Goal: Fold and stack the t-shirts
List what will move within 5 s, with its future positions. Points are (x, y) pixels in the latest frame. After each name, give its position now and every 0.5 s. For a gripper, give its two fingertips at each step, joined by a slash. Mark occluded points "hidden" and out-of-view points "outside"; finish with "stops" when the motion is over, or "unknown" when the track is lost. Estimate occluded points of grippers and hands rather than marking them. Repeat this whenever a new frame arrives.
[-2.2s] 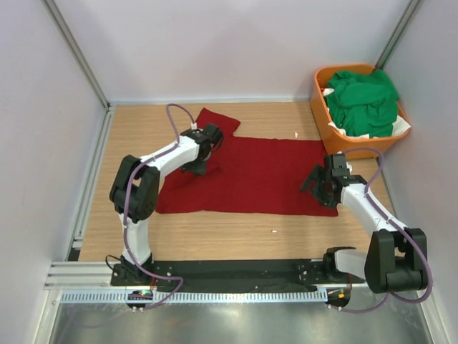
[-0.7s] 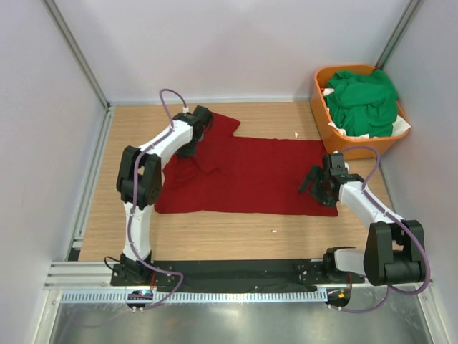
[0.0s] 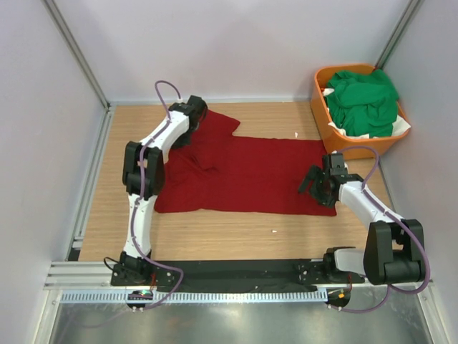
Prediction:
dark red t-shirt: (244, 171) (243, 170) (243, 170) (243, 170) (239, 174) (236, 181) (237, 186) stops
robot's left gripper: (173, 147)/(173, 147) (176, 141)/(178, 142) (168, 132)/(181, 132) (170, 188)/(182, 186) (171, 199)/(180, 195) (161, 216)/(172, 211) (155, 132)/(179, 123) (165, 132)/(184, 125) (180, 128)/(197, 122) (200, 126)/(200, 126) (185, 124)/(185, 124)
robot's right gripper: (299, 192)/(318, 202) (299, 192)/(317, 203) (297, 190)/(316, 200) (278, 179)/(296, 186) (275, 186)/(293, 193) (276, 194)/(295, 203) (282, 181)/(303, 188) (277, 195)/(297, 200) (276, 193)/(296, 198) (277, 194)/(296, 198) (279, 152)/(300, 158)

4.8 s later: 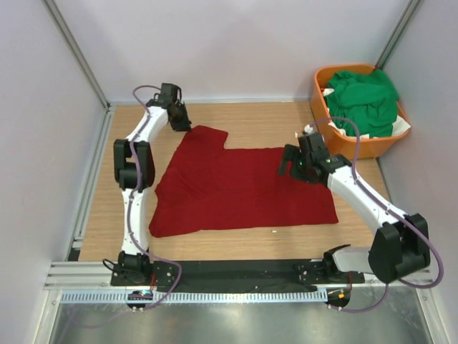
dark red t-shirt: (237, 186) (237, 186) (238, 188) (237, 187) (237, 186) (238, 181) (244, 178) (245, 184) (244, 192) stops
robot's left gripper: (191, 129)/(191, 129) (162, 124)/(162, 124) (158, 136)/(158, 136) (159, 138)/(159, 137) (166, 123)/(166, 123) (181, 119)/(181, 119) (175, 120)/(175, 120) (178, 148)/(178, 148) (165, 171)/(165, 171) (158, 204)/(170, 203) (166, 198)/(181, 195)
robot's right gripper: (279, 172)/(300, 178) (286, 130)/(306, 137) (283, 132)/(301, 136) (293, 139)/(300, 141) (299, 140)/(299, 140) (315, 128)/(315, 128) (319, 133)/(319, 133) (330, 146)/(330, 146) (332, 168)/(332, 168) (326, 170)/(337, 175) (320, 166)/(339, 175)

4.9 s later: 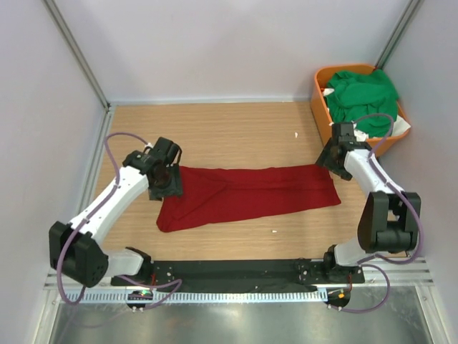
dark red t-shirt: (243, 194) (243, 194) (234, 185) (225, 174) (225, 174) (225, 174) (226, 173) (236, 163) stops
robot's left gripper: (163, 199)/(178, 196) (178, 205)/(188, 202) (188, 172)/(196, 169) (208, 129)/(227, 128) (169, 116)/(192, 111) (176, 192)/(199, 189) (180, 203)/(202, 201) (188, 211)/(208, 210) (204, 212)/(219, 210) (208, 226)/(221, 226) (208, 224)/(219, 224)
robot's right gripper: (323, 167)/(342, 177) (296, 175)/(312, 181) (263, 187)/(278, 193) (200, 205)/(221, 207) (241, 134)/(262, 139) (229, 120)/(244, 122) (241, 122)/(241, 122) (256, 114)/(269, 119) (269, 137)/(285, 144) (249, 205)/(263, 209) (251, 226)/(259, 228)

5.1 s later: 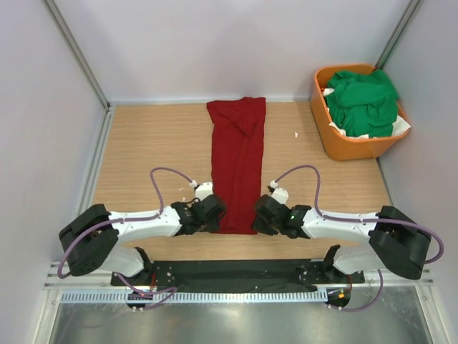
dark red t-shirt: (236, 163) (237, 165) (237, 170) (235, 167) (235, 156) stops
robot's left gripper: (211, 224)/(217, 223) (213, 222)/(213, 222) (215, 233)/(215, 233) (207, 210)/(208, 210) (209, 173)/(209, 173) (214, 162)/(214, 162) (192, 152)/(211, 151) (187, 176)/(207, 174) (192, 199)/(210, 196) (197, 194)/(212, 192) (199, 194)/(213, 192)
robot's right gripper: (252, 226)/(257, 227) (261, 224)/(261, 224) (258, 239)/(258, 239) (259, 202)/(259, 202) (257, 174)/(258, 174) (258, 164)/(258, 164) (265, 143)/(282, 148) (246, 171)/(262, 174) (250, 192)/(265, 196) (254, 195)/(261, 197) (253, 195)/(259, 196)

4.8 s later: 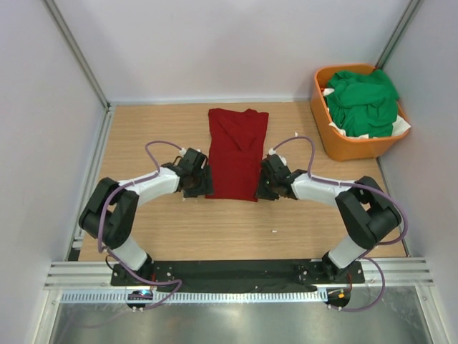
dark red t-shirt: (235, 153) (235, 153) (235, 153) (231, 173) (227, 180) (236, 173) stops
robot's left gripper: (198, 195)/(213, 193) (205, 192)/(214, 190) (214, 189)/(214, 189) (213, 210)/(213, 210) (199, 202)/(200, 201) (197, 165)/(198, 165) (195, 178)/(214, 176) (214, 175)/(224, 174) (218, 176)/(226, 175) (227, 173)/(227, 173) (217, 167)/(217, 166)
robot's right gripper: (255, 196)/(259, 196) (252, 195)/(259, 196) (254, 196)/(254, 196) (256, 213)/(256, 213) (254, 201)/(254, 201) (266, 165)/(266, 165) (259, 163)/(259, 163) (258, 167)/(258, 167) (260, 173)/(260, 173) (260, 173)/(260, 173) (264, 171)/(264, 171)

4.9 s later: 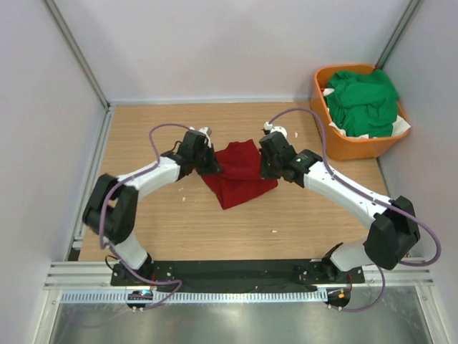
dark red t-shirt: (239, 173) (230, 174) (229, 171) (227, 167) (225, 160) (225, 158) (225, 158) (211, 150) (172, 139) (143, 132) (134, 129)
robot's left gripper: (221, 171)/(222, 171) (209, 189)/(209, 189) (203, 168)/(203, 168) (202, 149)/(202, 149) (187, 147)/(200, 142) (179, 156)/(196, 149) (192, 167)/(206, 161) (200, 153)/(201, 153) (146, 135)/(146, 135) (117, 125)/(117, 125) (93, 115)/(114, 110)
robot's right gripper: (263, 172)/(263, 172) (262, 185)/(262, 185) (252, 162)/(252, 162) (252, 144)/(252, 144) (247, 124)/(267, 125) (260, 142)/(282, 144) (272, 172)/(293, 175) (275, 181)/(296, 183) (273, 190)/(294, 192) (273, 194)/(294, 195) (273, 195)/(294, 197)

